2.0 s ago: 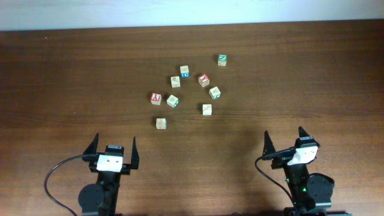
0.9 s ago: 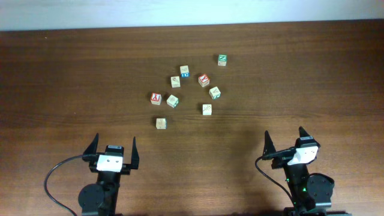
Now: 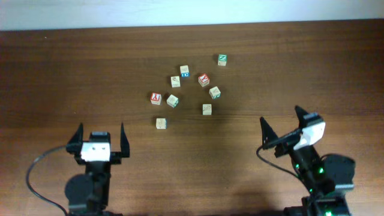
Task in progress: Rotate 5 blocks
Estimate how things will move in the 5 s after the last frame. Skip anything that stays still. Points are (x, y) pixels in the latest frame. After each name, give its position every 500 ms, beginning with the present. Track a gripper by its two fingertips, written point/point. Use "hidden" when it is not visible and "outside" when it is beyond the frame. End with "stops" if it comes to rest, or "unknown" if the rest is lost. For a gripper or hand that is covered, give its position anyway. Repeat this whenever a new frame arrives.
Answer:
cream wooden picture block: (207, 110) (207, 110) (207, 110) (210, 110) (218, 110) (225, 111) (228, 111) stops
wooden block with green side: (215, 93) (215, 93) (215, 93) hidden hidden (215, 93) (215, 93) (214, 97) (212, 110) (215, 111) (217, 112)
robot's left gripper: (84, 125)/(121, 125) (84, 76)/(121, 78) (98, 74)/(129, 74) stops
robot's right gripper: (262, 118)/(294, 107) (253, 78)/(280, 74) (188, 105)/(208, 103) (202, 108)/(213, 108) (224, 111)/(230, 112) (220, 111)/(233, 110) (207, 86)/(219, 84) (210, 92)/(218, 90) (208, 111)/(215, 111) (212, 111)/(223, 111) (191, 74)/(209, 70)

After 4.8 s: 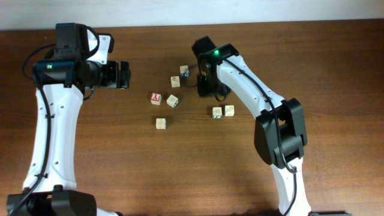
wooden block with green side: (217, 112) (217, 112) (217, 112) (217, 112) (217, 112) (217, 112) (217, 112) (222, 112) (226, 112) stops
red letter block: hidden hidden hidden (203, 111) (206, 112) (206, 112) (208, 112) (213, 112) (218, 111) stops
robot's right gripper: (205, 96)/(218, 95) (196, 81)/(209, 76) (202, 86)/(208, 84) (200, 110)/(207, 110) (201, 112)/(211, 111) (191, 106)/(197, 105) (195, 110)/(201, 109) (206, 108)/(212, 108) (235, 98)/(238, 98) (232, 105)/(234, 105) (242, 112)/(244, 112)

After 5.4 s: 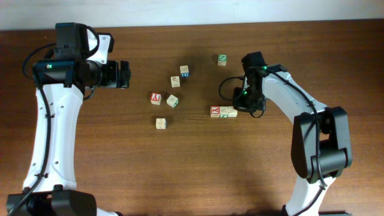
pale wooden block with round picture: (173, 101) (173, 101) (173, 101) hidden (196, 114) (196, 114) (199, 114) (203, 113) (206, 112) (206, 112) hidden
robot's right gripper: (238, 109)/(240, 109) (200, 79)/(212, 78) (166, 92)/(182, 95) (167, 98)/(179, 100) (189, 115)/(197, 114) (189, 106)/(201, 104) (184, 117)/(189, 116) (192, 114)/(195, 113) (197, 112)/(199, 111) (171, 105)/(184, 103) (157, 121)/(168, 118)

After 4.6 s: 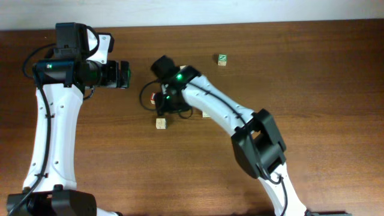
pale wooden block with round picture: (206, 112) hidden hidden hidden (206, 112) (206, 112) (207, 111) (209, 110) hidden (211, 106) (212, 106)
yellowish wooden block: (161, 124) (160, 125) hidden hidden (181, 119) (187, 122) (190, 123) hidden hidden (201, 107) (201, 107)
robot's right gripper: (159, 112)/(174, 109) (155, 122)/(167, 119) (160, 127)/(169, 124) (177, 122)/(182, 109) (163, 104)/(168, 102) (175, 120)/(179, 118) (181, 139)/(185, 136) (191, 123)/(195, 121) (201, 121)/(204, 118) (184, 105)/(186, 103) (211, 91)/(211, 91)

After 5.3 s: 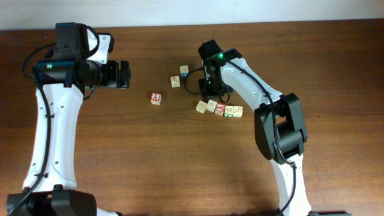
cream wooden picture block: (238, 112) (238, 112) (238, 112) (240, 112) (245, 112) (249, 112) (250, 112) (250, 112) (248, 112) (235, 112) (227, 113)
wooden block with green side: (229, 111) (229, 111) (229, 111) (231, 111) (236, 110) (240, 111) (241, 111) (241, 111) (239, 111) (226, 112) (218, 113)
red letter block: (220, 109) (220, 109) (220, 109) (223, 109) (227, 109) (232, 109) (233, 109) (232, 110) (230, 111) (218, 112) (209, 113)
pale wooden block with round picture: (212, 106) (211, 107) (211, 108) (214, 109) (218, 109) (223, 109) (224, 109) (224, 109) (221, 110) (209, 111) (201, 112)
yellowish wooden block: (201, 107) (201, 107) (201, 107) (204, 109) (209, 110) (214, 108) (215, 108) (215, 108) (212, 108) (200, 110) (192, 110)
robot's right gripper: (210, 97)/(210, 97) (212, 102)/(213, 102) (192, 102)/(192, 102) (197, 109)/(197, 109) (202, 108)/(202, 108) (207, 91)/(207, 91) (232, 100)/(232, 100) (230, 103)/(230, 103) (268, 107)/(269, 108) (240, 109)/(240, 109) (234, 113)/(235, 113)

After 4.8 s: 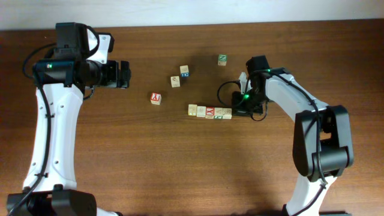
robot's left gripper: (98, 73)/(129, 74) (97, 68)/(129, 69) (99, 64)/(130, 65) (104, 64)/(134, 65) (143, 78)/(143, 78) (123, 65)/(124, 64) (123, 66)/(124, 66) (117, 66)/(120, 65) (117, 66)/(120, 65) (117, 67)/(118, 67) (173, 98)/(173, 98)
robot's right gripper: (233, 114)/(233, 114) (201, 89)/(203, 89) (190, 100)/(190, 100) (197, 100)/(197, 100) (198, 106)/(198, 106) (190, 120)/(190, 120) (191, 119)/(191, 119) (179, 113)/(179, 112) (185, 111)/(185, 111) (181, 100)/(182, 100) (243, 93)/(243, 93)

